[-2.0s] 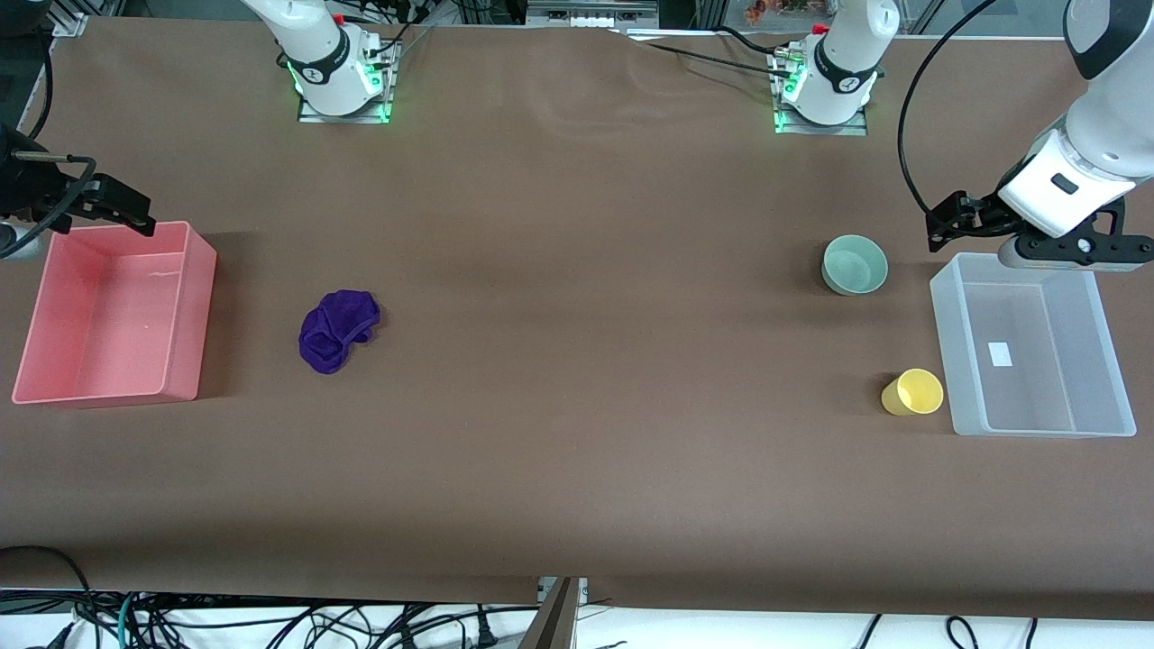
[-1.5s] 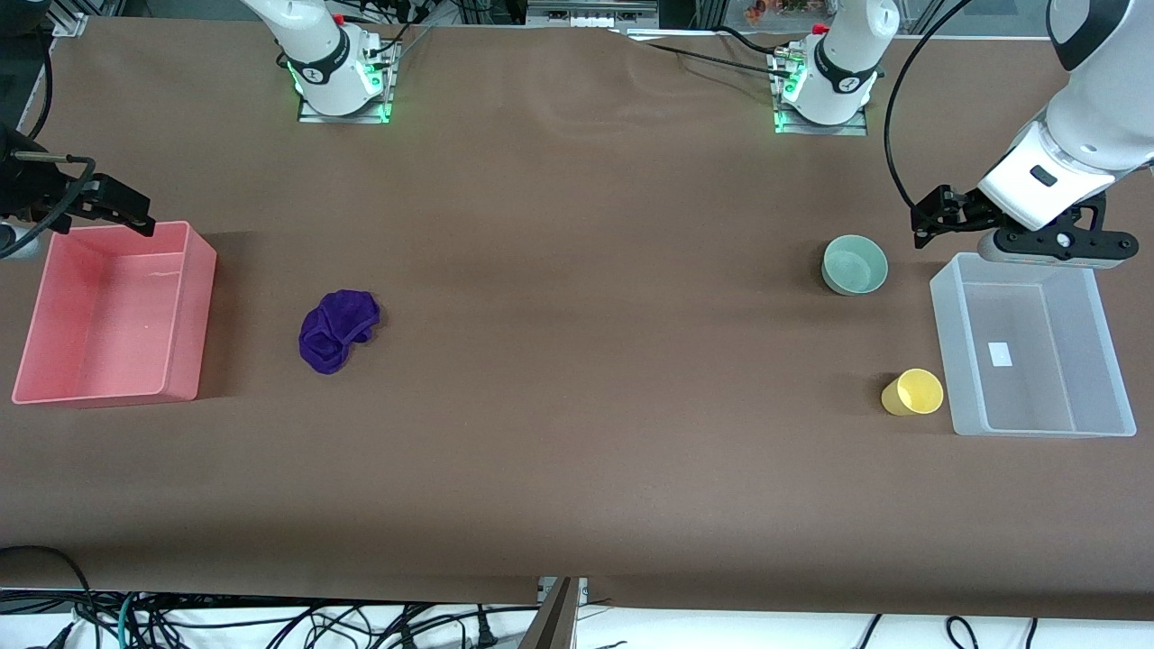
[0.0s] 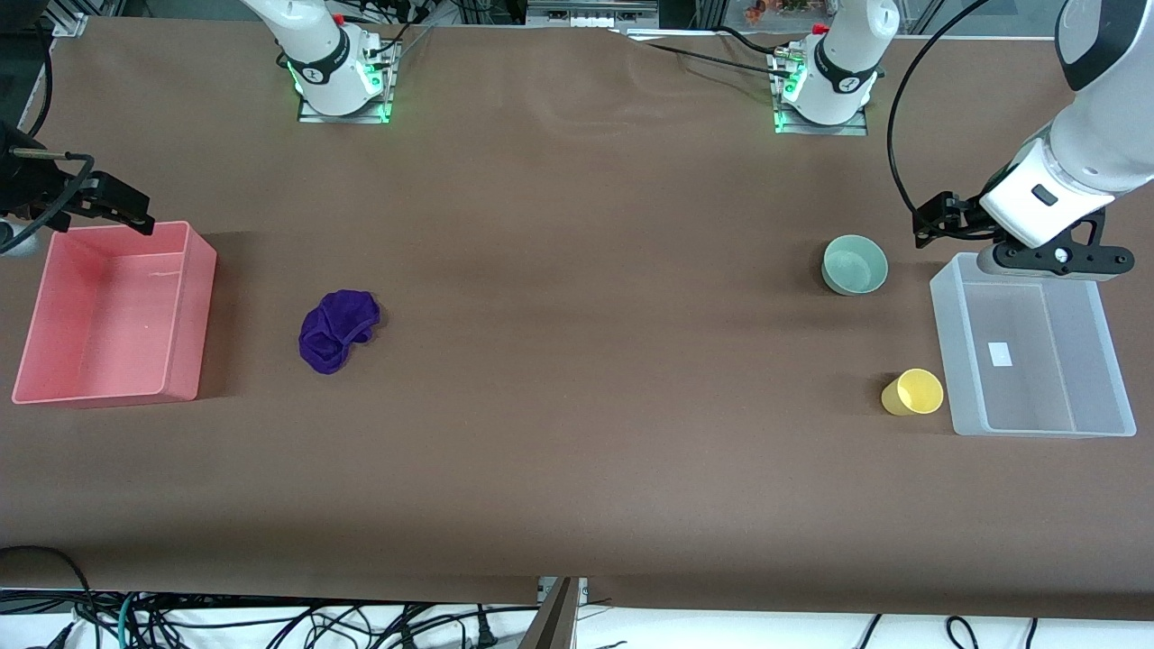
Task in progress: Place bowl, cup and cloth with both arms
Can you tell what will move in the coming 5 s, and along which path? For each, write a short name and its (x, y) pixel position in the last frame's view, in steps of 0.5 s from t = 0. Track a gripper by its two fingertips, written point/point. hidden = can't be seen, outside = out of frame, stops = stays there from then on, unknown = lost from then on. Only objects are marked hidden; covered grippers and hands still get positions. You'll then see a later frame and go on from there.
purple cloth: (337, 330) (337, 330) (337, 330) (337, 330) (337, 330) (337, 330) (336, 329) (307, 322) (227, 303) (147, 285) (144, 290)
green bowl: (855, 265) (855, 265) (855, 265) (855, 265) (855, 265) (855, 265) (860, 264) (887, 273) (948, 300) (1009, 328) (1008, 333)
robot's left gripper: (921, 241)/(991, 245) (919, 244)/(989, 249) (909, 231)/(972, 248) (874, 257)/(922, 282) (856, 270)/(895, 298) (866, 280)/(886, 296) (873, 287)/(875, 288) (920, 284)/(921, 285) (1056, 312)/(1058, 313) (1036, 345)/(1037, 346) (1034, 355)/(1052, 366)
robot's right gripper: (70, 225)/(147, 228) (70, 225)/(147, 227) (108, 251)/(179, 253) (205, 309)/(262, 309) (261, 325)/(309, 329) (304, 329)/(349, 335) (314, 329)/(355, 335) (336, 330)/(342, 331) (307, 329)/(311, 329) (131, 282)/(135, 281) (77, 270)/(81, 269)

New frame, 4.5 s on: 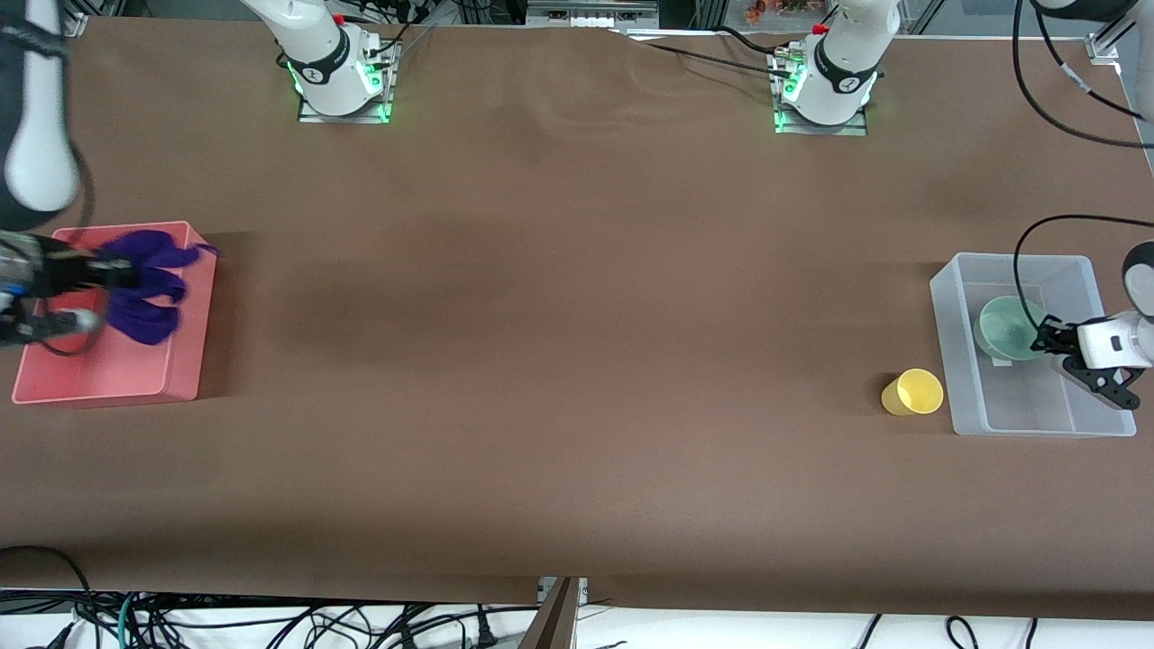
yellow cup: (912, 391) (912, 391) (912, 391) (912, 391) (912, 391) (912, 391) (912, 391) (924, 380) (974, 350) (1037, 318) (1011, 321)
robot's left gripper: (1036, 346)/(1037, 347) (1034, 355)/(1052, 366) (1027, 352)/(1078, 382) (933, 376)/(971, 389) (941, 391)/(960, 397) (931, 397)/(951, 403) (923, 392)/(942, 398) (930, 397)/(932, 397) (1008, 348)/(1010, 349) (1054, 324)/(1056, 325) (1029, 325)/(1035, 327)
robot's right gripper: (128, 281)/(133, 281) (78, 270)/(82, 269) (119, 292)/(122, 291) (144, 304)/(147, 303) (114, 316)/(148, 306) (63, 306)/(119, 287) (133, 285)/(195, 279) (112, 250)/(183, 242) (46, 242)/(123, 239) (56, 224)/(131, 223) (63, 221)/(138, 221)

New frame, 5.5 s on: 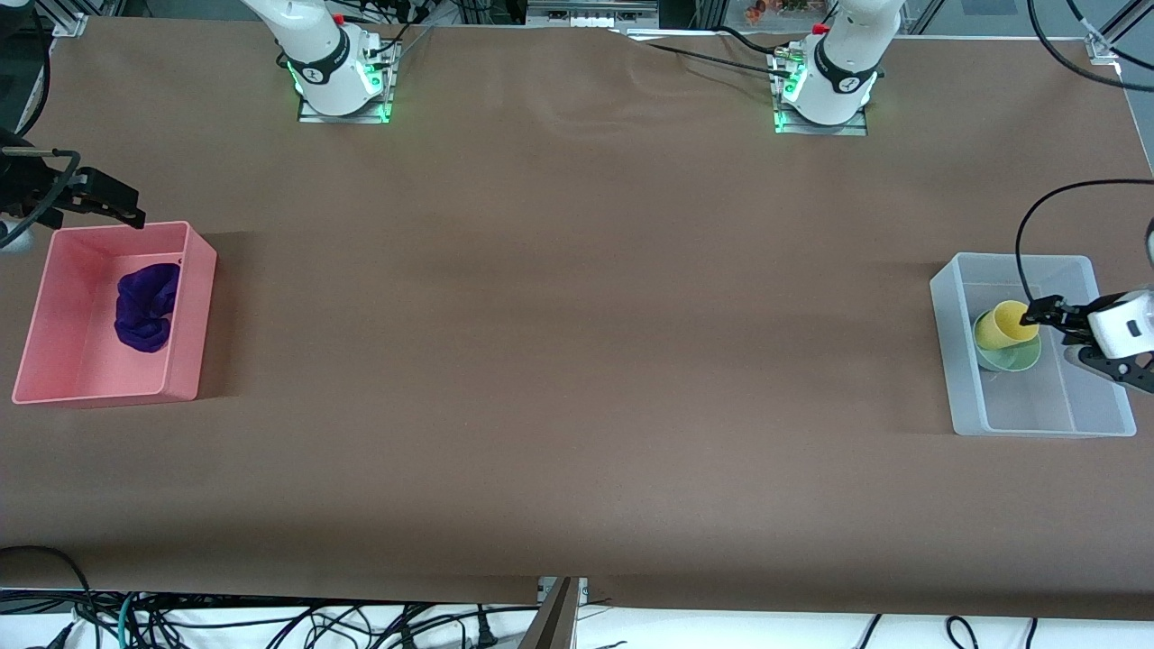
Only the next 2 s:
robot's left gripper: (1025, 320)/(1063, 337) (1007, 290)/(1071, 314) (952, 263)/(1023, 286) (936, 249)/(1006, 262) (932, 233)/(1001, 242)

